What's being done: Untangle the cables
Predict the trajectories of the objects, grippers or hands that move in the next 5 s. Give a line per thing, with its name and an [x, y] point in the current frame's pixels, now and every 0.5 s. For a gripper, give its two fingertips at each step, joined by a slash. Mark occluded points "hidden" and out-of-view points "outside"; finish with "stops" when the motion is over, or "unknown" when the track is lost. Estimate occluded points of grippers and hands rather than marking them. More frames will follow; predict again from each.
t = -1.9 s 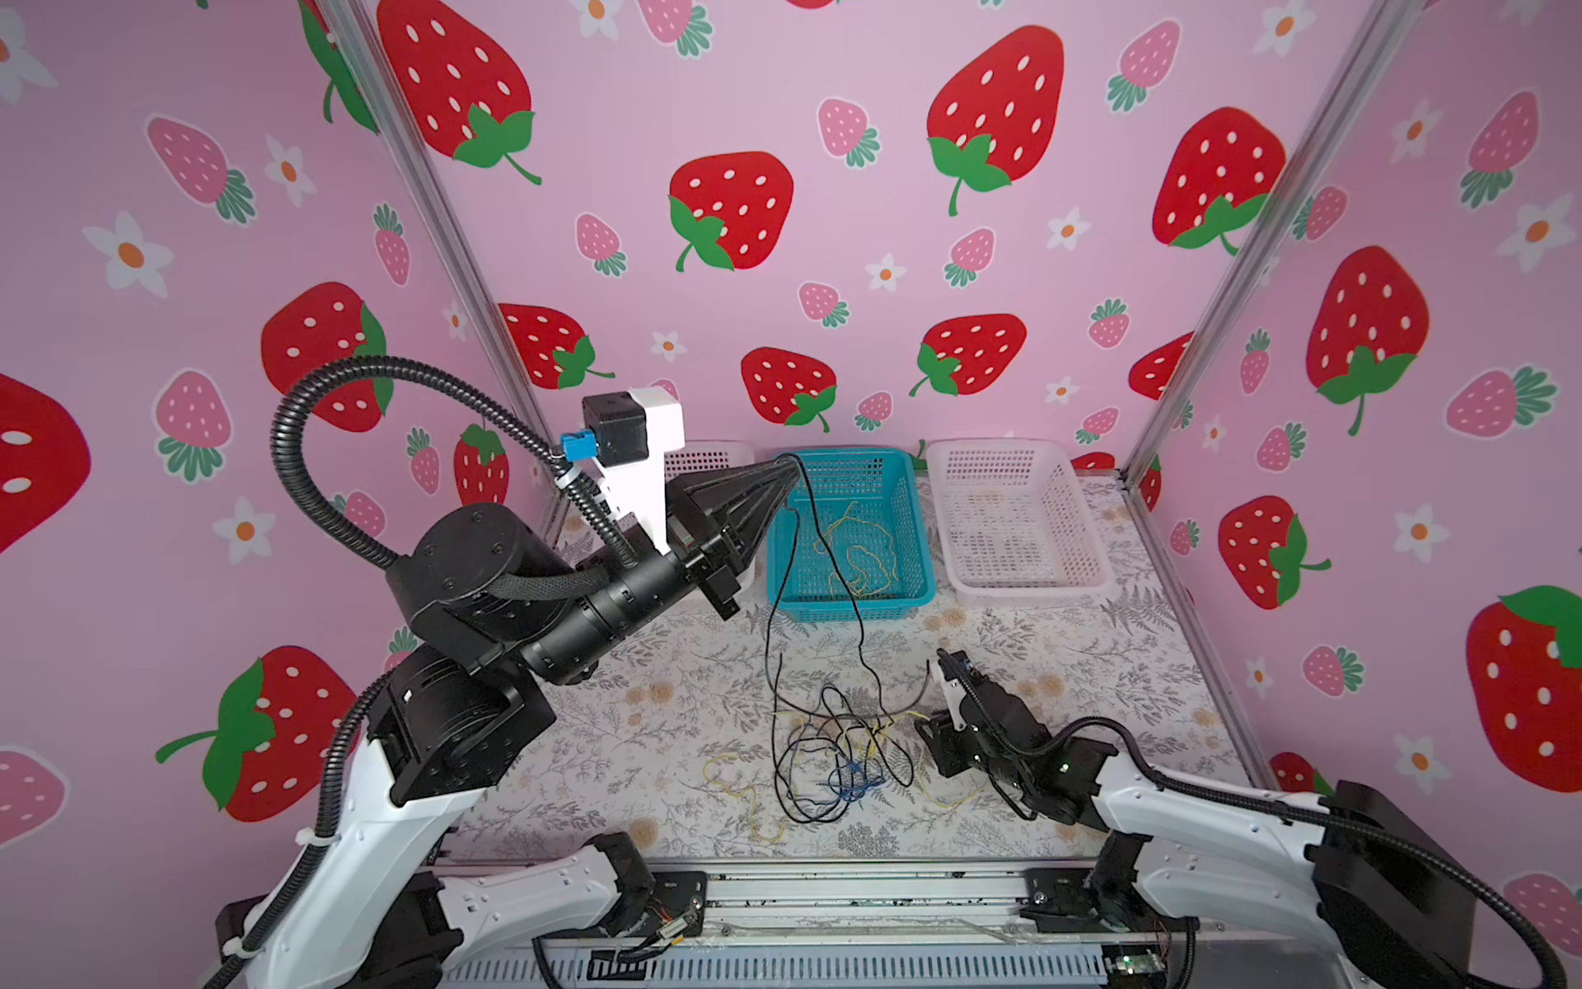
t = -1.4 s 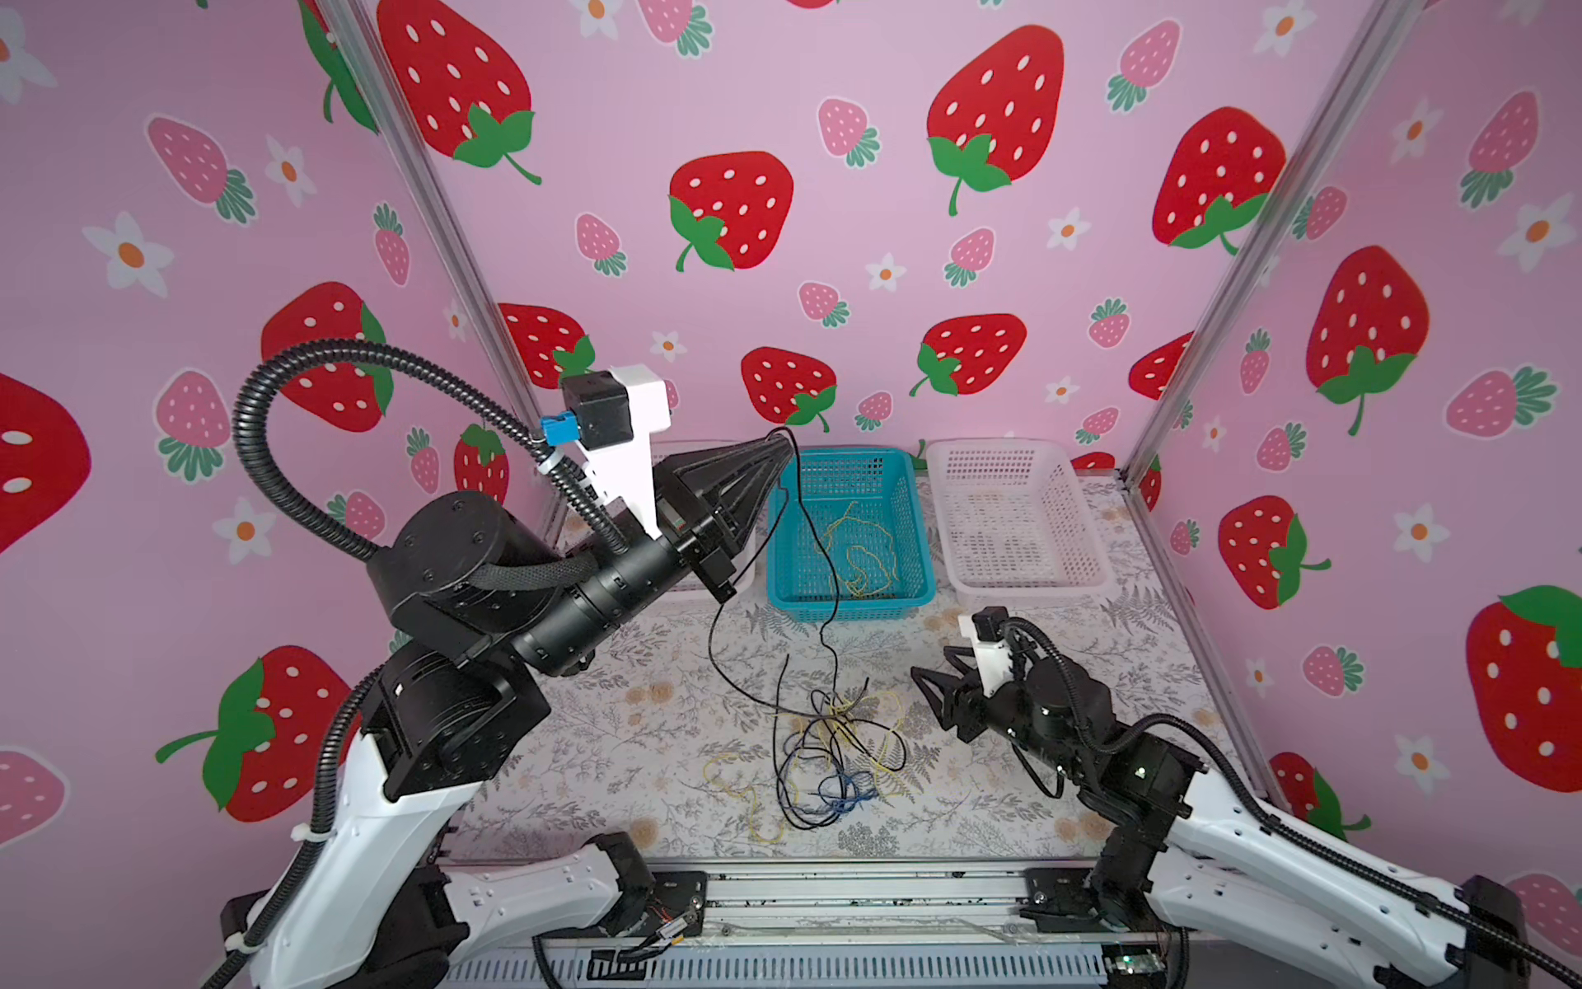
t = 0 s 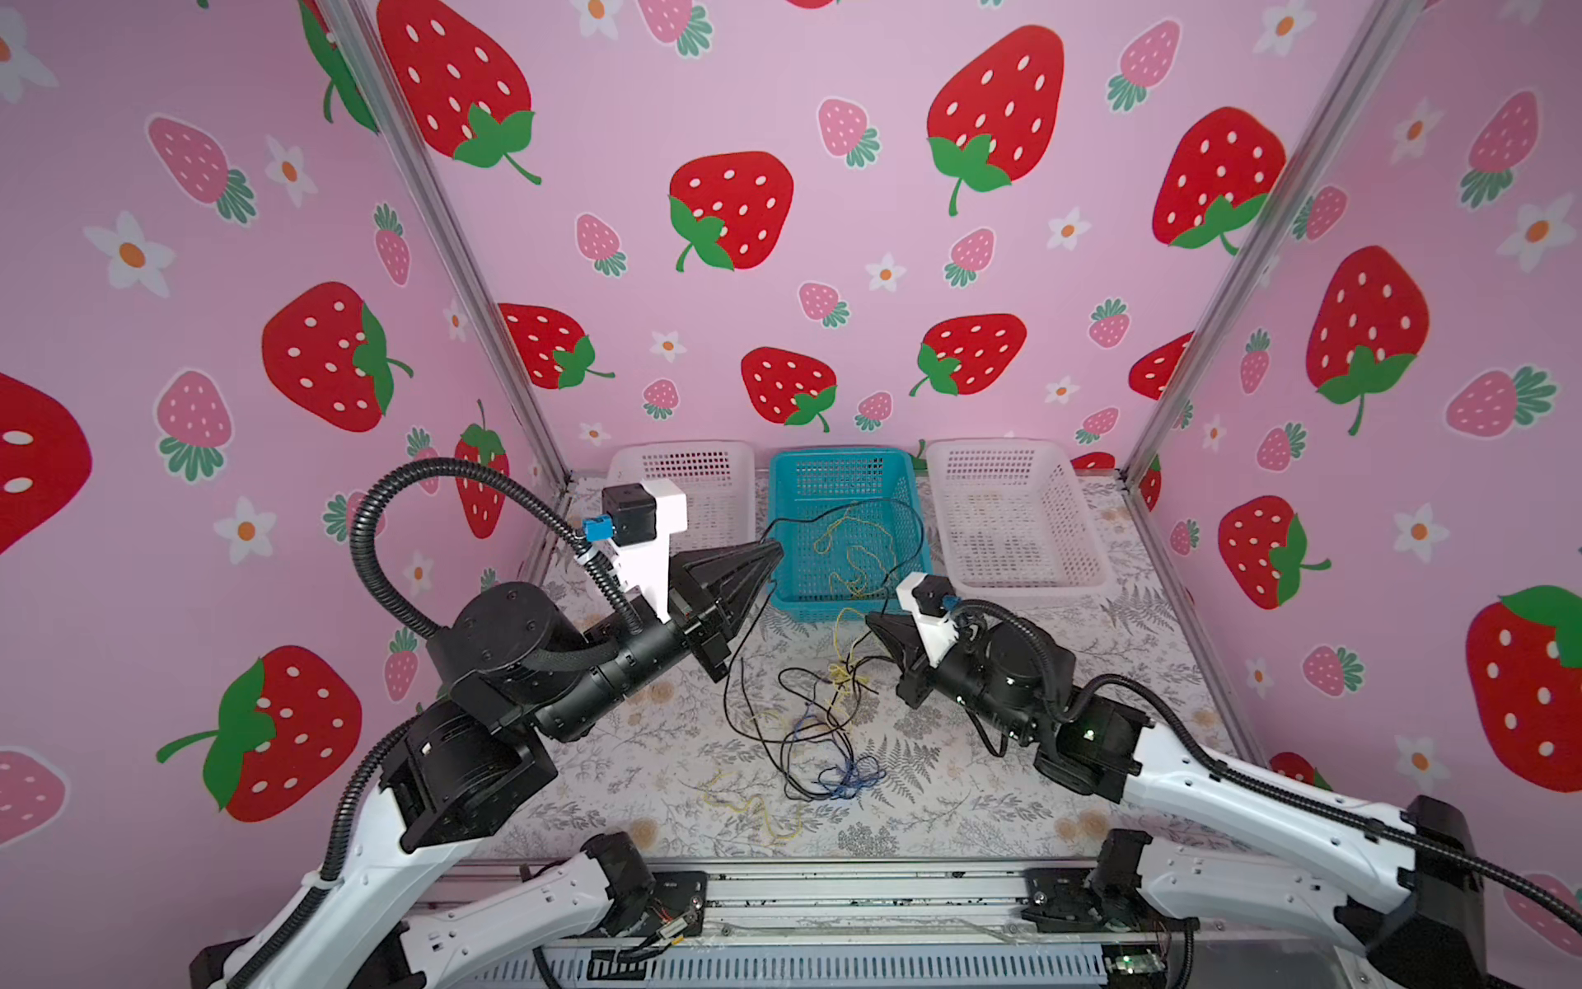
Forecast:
black cable: [828, 598] [823, 574] [824, 597] [825, 620] [816, 648] [818, 640] [820, 638] [822, 634] [817, 626] [811, 618] [807, 612]
black cable: [788, 729] [816, 749] [813, 759] stops
black cable: [821, 737] [873, 737] stops
blue cable: [848, 771] [863, 707] stops
yellow cable: [845, 663] [855, 630] [842, 670] [831, 708] [831, 719] [828, 727] [828, 728] [827, 723] [825, 705] [822, 687] [819, 682]
yellow cable: [739, 796] [761, 739] [764, 734] stops
yellow cable: [771, 796] [788, 764] stops
robot's left gripper: [781, 546]/[783, 548] [783, 596]/[784, 597] [800, 608]/[802, 610] [840, 624]/[848, 631] [843, 626]/[859, 636] [830, 618]/[856, 633] [844, 621]/[851, 625] [826, 614]/[828, 615] [826, 598]/[828, 599] [825, 595]/[826, 595] [814, 592]/[816, 593]
robot's right gripper: [868, 618]/[868, 618] [883, 574]/[883, 574] [861, 621]/[862, 621] [845, 656]/[846, 655] [840, 669]/[840, 669] [836, 678]/[836, 677] [831, 683]/[831, 683] [846, 706]/[859, 671] [841, 728]/[857, 691] [830, 702]/[846, 680] [824, 680]/[840, 660]

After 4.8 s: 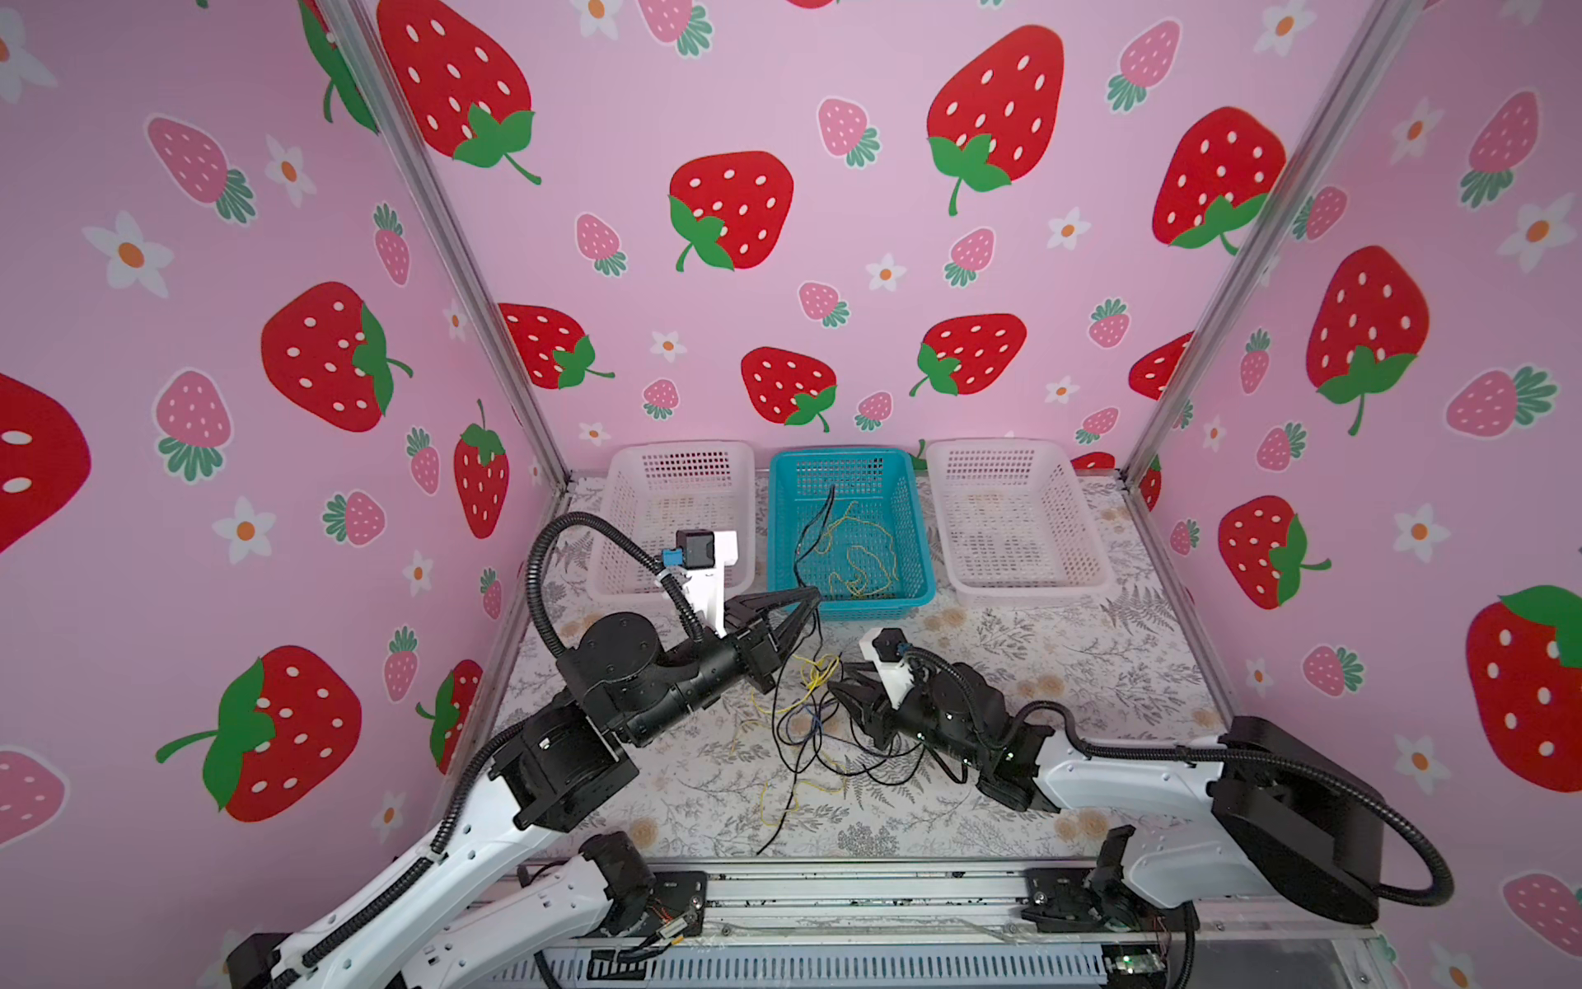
black cable: [808, 613] [805, 610] [805, 610] [808, 613] [794, 606] [761, 571] [755, 557] [744, 531] [723, 480] [709, 476] [683, 499]
black cable: [811, 762] [811, 762] [811, 762] [811, 762] [811, 762] [811, 762] [812, 757] [821, 745] [840, 722] stops
black cable: [880, 747] [880, 747] [880, 747] [880, 747] [880, 747] [885, 749] [889, 751] [895, 754] [902, 760] [902, 771] [902, 774]
blue cable: [855, 712] [855, 712] [855, 711] [855, 710] [853, 710] [855, 714] [855, 722] [856, 730] [858, 739] stops
yellow cable: [821, 677] [816, 687] [810, 698] [806, 705] [808, 686] [824, 673] [854, 675] [882, 675] [901, 671] [910, 685] [916, 695]
yellow cable: [761, 724] [758, 724] [752, 724] [744, 722] [728, 722] [701, 731] [695, 742] stops
robot's left gripper: [817, 593]/[819, 594] [815, 592]/[817, 592] [818, 589]/[819, 590] [823, 594]/[825, 595] [810, 590]/[811, 591] [769, 552]/[770, 553] [748, 513]/[749, 515] [750, 477]/[753, 479] [734, 428]/[736, 429] [719, 414]/[721, 415] [679, 442]/[681, 442]
robot's right gripper: [828, 686]/[843, 669] [820, 690]/[835, 665] [820, 687]/[830, 671] [819, 666]/[826, 658] [820, 655]/[821, 653] [831, 673]/[831, 672] [877, 679]/[877, 679] [898, 674]/[898, 674] [917, 671]/[917, 671] [921, 687]/[922, 687] [935, 695]/[935, 695]

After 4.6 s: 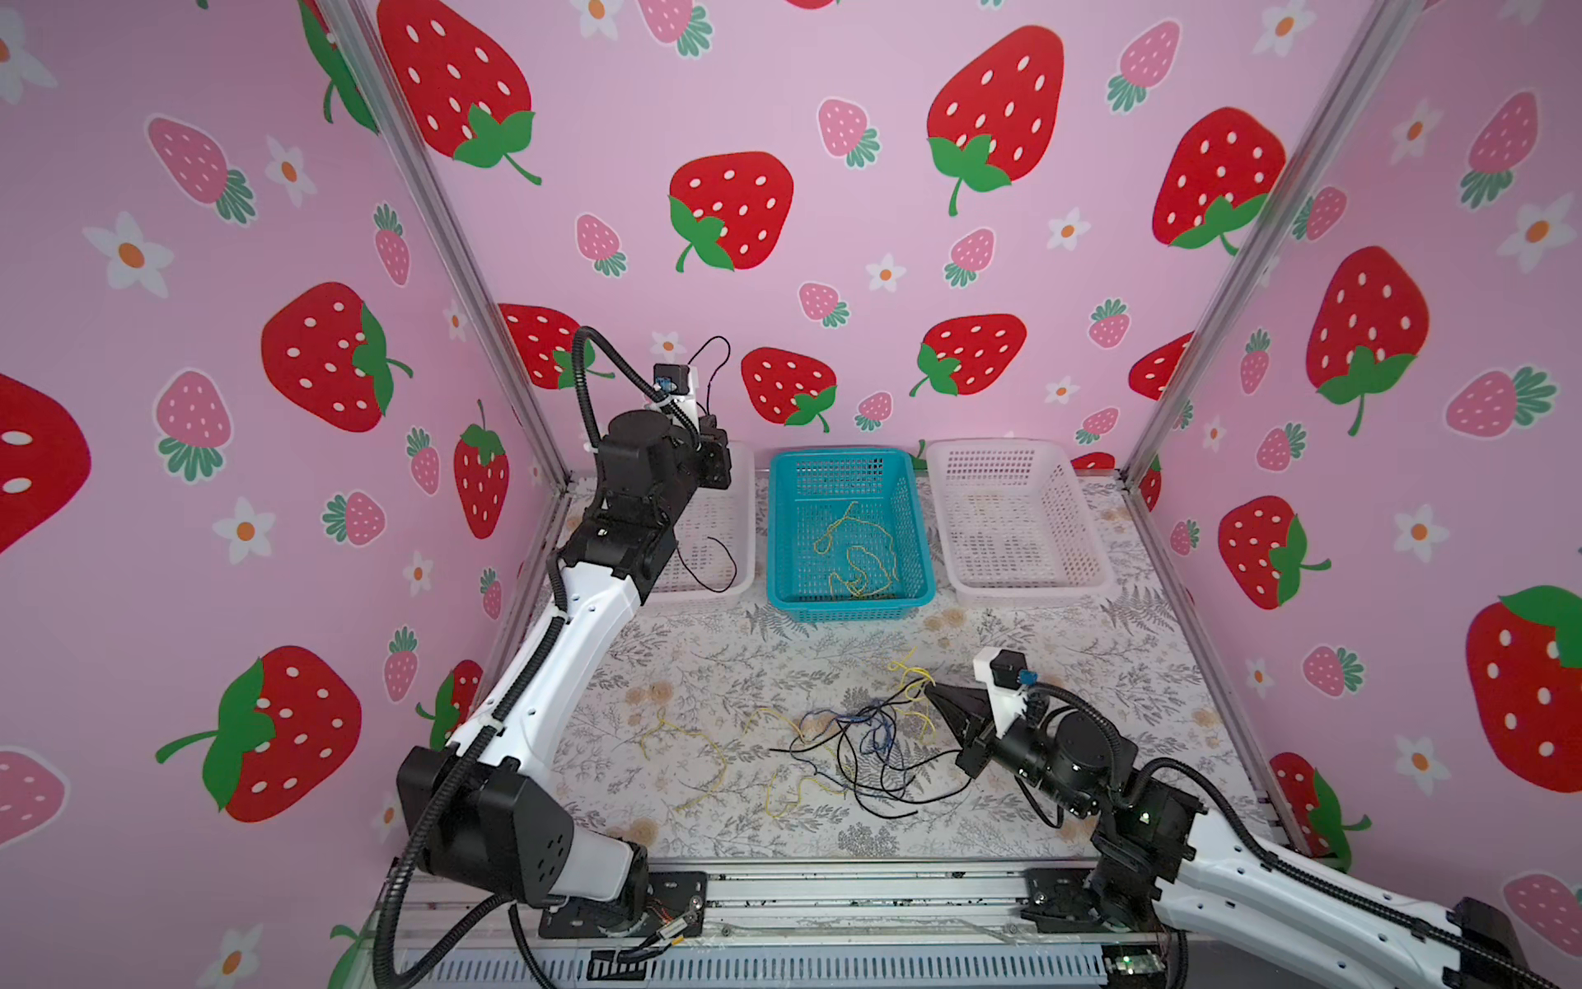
black cable: [704, 477] [675, 507] [689, 525] [700, 539] stops
black cable: [845, 729] [845, 729] [845, 729] [846, 729] [847, 728] [850, 728] [853, 729] [855, 729] [865, 724] [851, 681] [810, 631]
robot's left gripper: [712, 419]/[714, 419] [679, 449]/[681, 449] [670, 485]/[688, 483] [667, 502]/[696, 492] [726, 582]/[749, 571] [806, 646]/[828, 665] [851, 709]/[869, 745] [869, 714]/[882, 739] [871, 713]/[872, 716] [837, 662]/[839, 664] [778, 603]/[781, 606]

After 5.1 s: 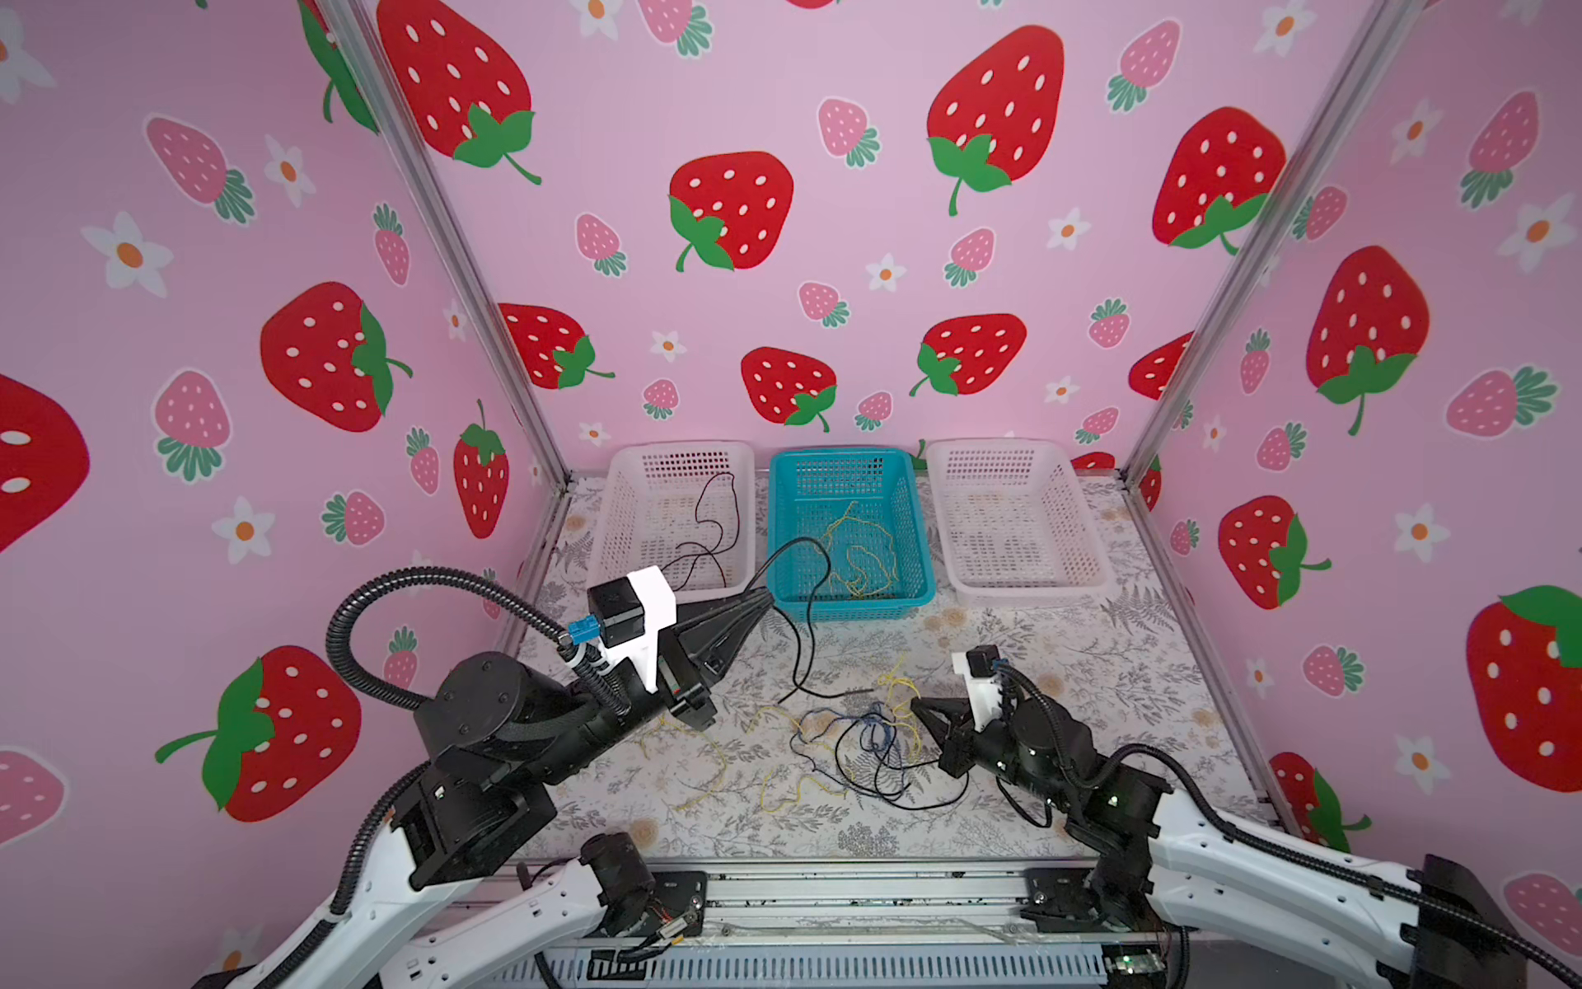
black cable: [801, 621] [806, 584] [724, 512] [692, 507] [682, 514] [680, 527] stops
yellow cable: [897, 700] [897, 700] [902, 702] [905, 705] [905, 705] [907, 707] [907, 707] [907, 707] [907, 707] [905, 702] [882, 626]
robot's left gripper: [772, 594]/[774, 597] [779, 551]/[781, 554] [718, 479]/[721, 480] [684, 458]/[687, 459] [664, 465]/[666, 465] [661, 485]/[663, 485] [664, 500]/[671, 499] [658, 504]/[679, 504] [649, 491]/[681, 487] [633, 546]/[667, 533] [611, 635]/[648, 616]
robot's right gripper: [914, 703]/[914, 703] [915, 706]/[916, 705] [919, 709]/[919, 708] [920, 711]/[920, 711] [920, 712]/[921, 712] [922, 716]/[922, 715] [922, 715]/[922, 715] [922, 716]/[922, 715] [922, 716]/[922, 716] [921, 709]/[921, 709] [898, 641]/[899, 641]

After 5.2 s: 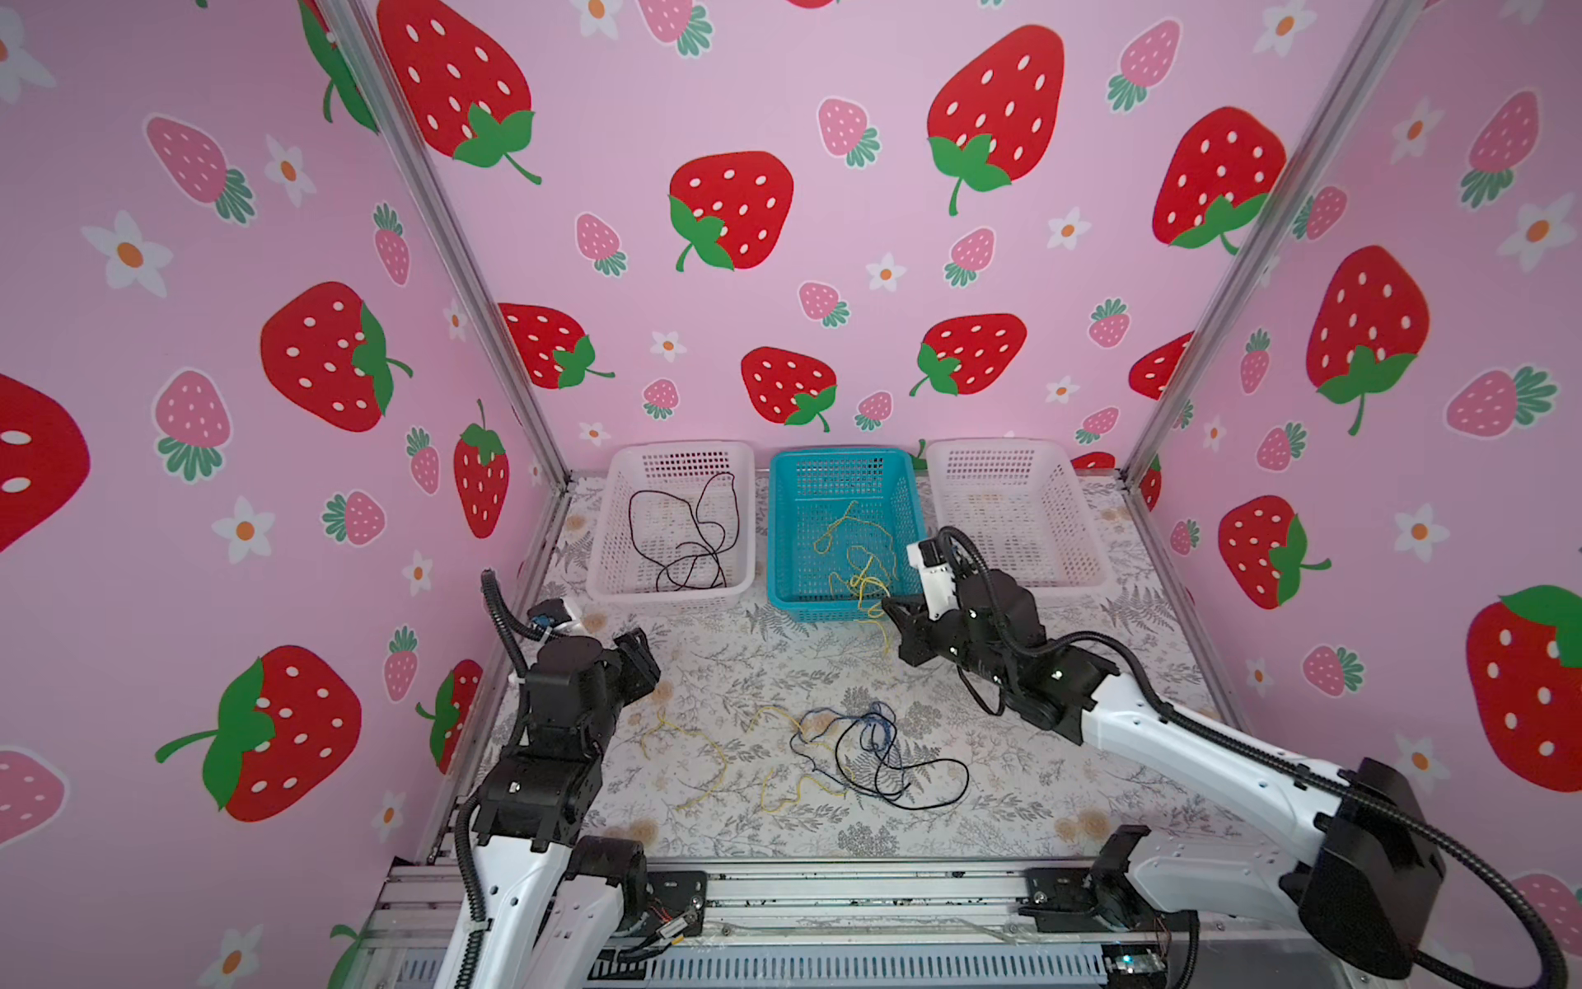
yellow cable: [692, 749] [692, 749] [692, 749] [692, 749] [692, 749] [692, 749] [692, 749] [692, 749] [692, 749] [693, 747] [709, 721]
robot's left gripper: [604, 654]/[642, 633] [601, 655]/[638, 633] [597, 656]/[635, 633] [594, 657]/[631, 633] [573, 670]/[631, 629] [564, 674]/[622, 630] stops
robot's right gripper: [886, 602]/[886, 602] [872, 535]/[872, 535] [858, 550]/[868, 548] [827, 579]/[864, 564] [743, 714]/[786, 664] [705, 751]/[746, 698] [677, 754]/[712, 707] [668, 746]/[688, 719] [672, 738]/[682, 725] [678, 731]/[681, 726] [693, 701]/[693, 700]

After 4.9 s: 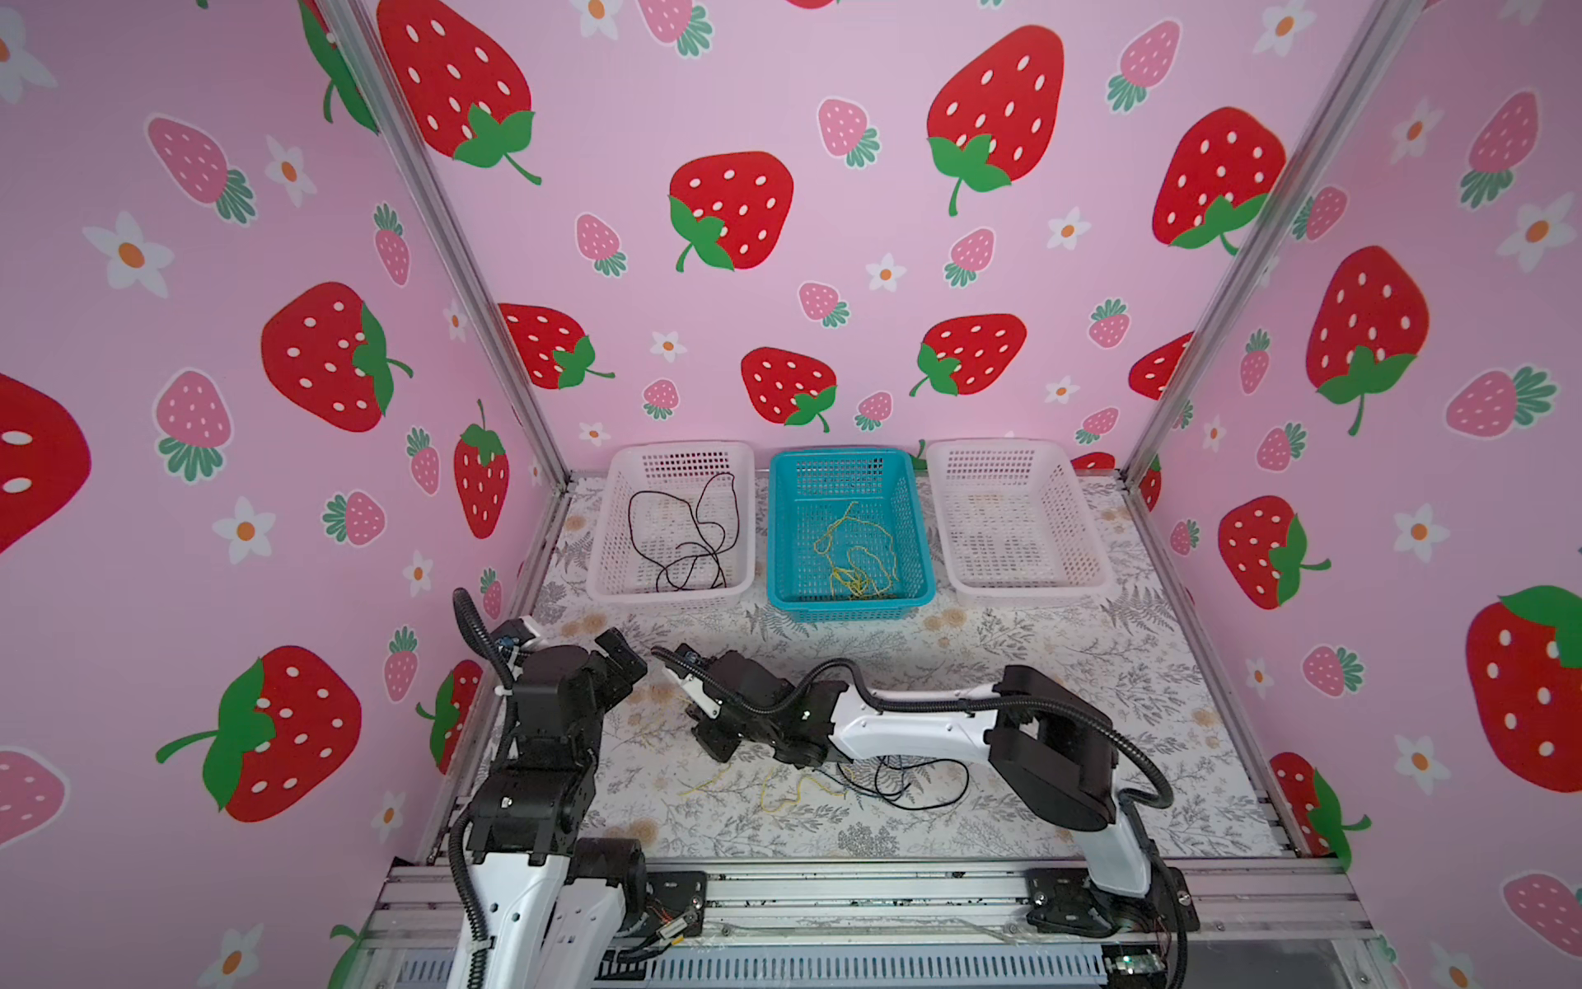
yellow cable: [697, 737] [757, 656] [801, 591] [826, 558] [836, 557] stops
robot's right gripper: [688, 711]/[689, 710] [752, 639]/[752, 639] [835, 564]/[835, 563] [843, 522]/[844, 522] [846, 527]/[849, 526] [837, 529]/[857, 522] [850, 591]/[882, 578] [852, 721]/[883, 703] [848, 743]/[873, 729] [848, 747]/[866, 737] [847, 732]/[848, 731]

